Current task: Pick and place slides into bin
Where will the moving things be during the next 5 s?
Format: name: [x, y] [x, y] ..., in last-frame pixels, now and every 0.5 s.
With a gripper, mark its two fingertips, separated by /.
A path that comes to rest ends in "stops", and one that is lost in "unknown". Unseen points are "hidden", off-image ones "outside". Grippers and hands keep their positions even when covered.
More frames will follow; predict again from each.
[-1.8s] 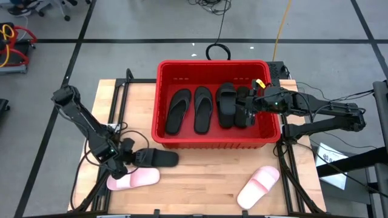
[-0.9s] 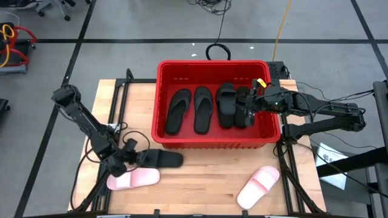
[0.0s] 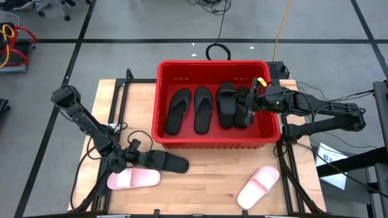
black slide sandal: [164, 161] [166, 161] [167, 167] [168, 167] [172, 143] [185, 122] [193, 117] [195, 117] stops
robot's left gripper: [153, 162]/[153, 162] [155, 161]/[155, 161] [156, 167]/[156, 167] [156, 171]/[156, 171] [159, 144]/[159, 144] [175, 124]/[175, 124] [185, 117]/[185, 117] stops
robot's right gripper: [232, 102]/[233, 95] [232, 102]/[233, 95] [232, 102]/[233, 94] [232, 102]/[233, 95] [228, 109]/[228, 102] [215, 114]/[215, 106] [204, 115]/[204, 107] [201, 115]/[200, 107] [205, 117]/[204, 109] [204, 113]/[203, 106] [199, 110]/[199, 105]

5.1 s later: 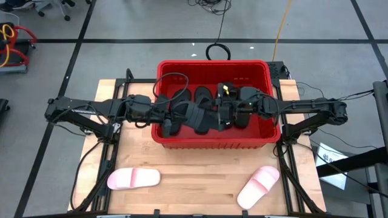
black slide sandal: [197, 116] [199, 110] [207, 101] [239, 75] [247, 78] [252, 82] [255, 82] [251, 88] [233, 96] [227, 94] [237, 91]
robot's left gripper: [187, 119]/[187, 119] [188, 118]/[188, 119] [187, 115]/[188, 120] [188, 108]/[189, 114] [187, 97]/[189, 103] [186, 89]/[187, 94] [185, 87]/[187, 92] stops
robot's right gripper: [199, 109]/[199, 106] [199, 107]/[199, 107] [208, 91]/[208, 91] [246, 63]/[246, 63] [258, 72]/[259, 72] [263, 77]/[263, 77] [268, 72]/[268, 72] [261, 78]/[261, 78] [236, 89]/[236, 89] [229, 88]/[229, 88] [248, 71]/[248, 71]

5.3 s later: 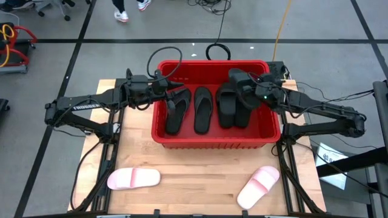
black slide sandal: [244, 89] [245, 90] [246, 92] [249, 93] [251, 94] [249, 95] [248, 95] [246, 97] stops
robot's right gripper: [252, 79]/[252, 79] [255, 81]/[255, 81] [252, 86]/[252, 86] [253, 84]/[253, 84] [253, 78]/[253, 78] [253, 81]/[253, 81] [253, 81]/[253, 81] [252, 83]/[252, 83] [249, 87]/[250, 86] [248, 89]/[251, 86] [246, 93]/[251, 87]

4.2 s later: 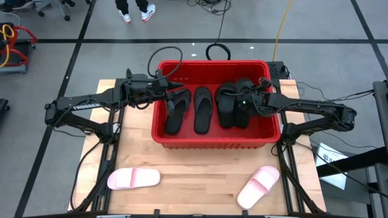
robot's left gripper: [185, 85]/[187, 90] [185, 85]/[187, 90] [185, 85]/[187, 90] [185, 85]/[187, 90] [185, 85]/[187, 90] [185, 85]/[187, 90] [185, 85]/[187, 90] [185, 85]/[187, 90] [185, 85]/[187, 90] [179, 85]/[181, 90] [166, 128]/[168, 130]
robot's right gripper: [249, 87]/[250, 86] [246, 92]/[250, 87] [247, 93]/[252, 88] [248, 92]/[252, 87] [248, 91]/[252, 85] [246, 94]/[250, 88] [247, 88]/[251, 82] [246, 92]/[249, 86] [245, 94]/[248, 87] [245, 93]/[249, 86] [240, 103]/[242, 96]

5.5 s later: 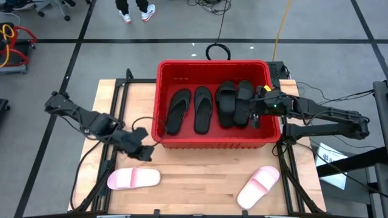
robot's left gripper: [148, 160]/[152, 161] [135, 167]/[140, 169] [131, 176]/[135, 178] [130, 175]/[135, 177] [126, 174]/[131, 175] [126, 174]/[131, 175] [127, 175]/[132, 175] [122, 174]/[127, 175] [119, 175]/[123, 176] [121, 176]/[121, 176] [124, 172]/[124, 172]

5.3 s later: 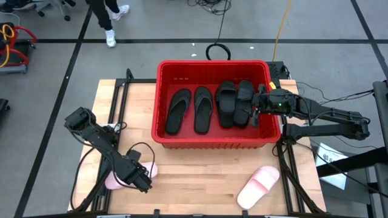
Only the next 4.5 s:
pink slide sandal: [131, 175] [134, 168] [136, 172] [148, 156] [166, 125] [183, 101] [195, 101] [207, 102] stops
robot's left gripper: [126, 170]/[126, 170] [129, 165]/[129, 165] [130, 166]/[130, 166] [137, 162]/[137, 162] [153, 120]/[153, 120] [183, 88]/[183, 88] [202, 90]/[202, 90] [208, 93]/[208, 93] [206, 92]/[206, 92] [204, 94]/[204, 94]
robot's right gripper: [238, 107]/[240, 101] [238, 107]/[240, 101] [238, 107]/[240, 101] [238, 107]/[240, 101] [238, 107]/[240, 101] [238, 107]/[240, 101] [244, 104]/[246, 98] stops

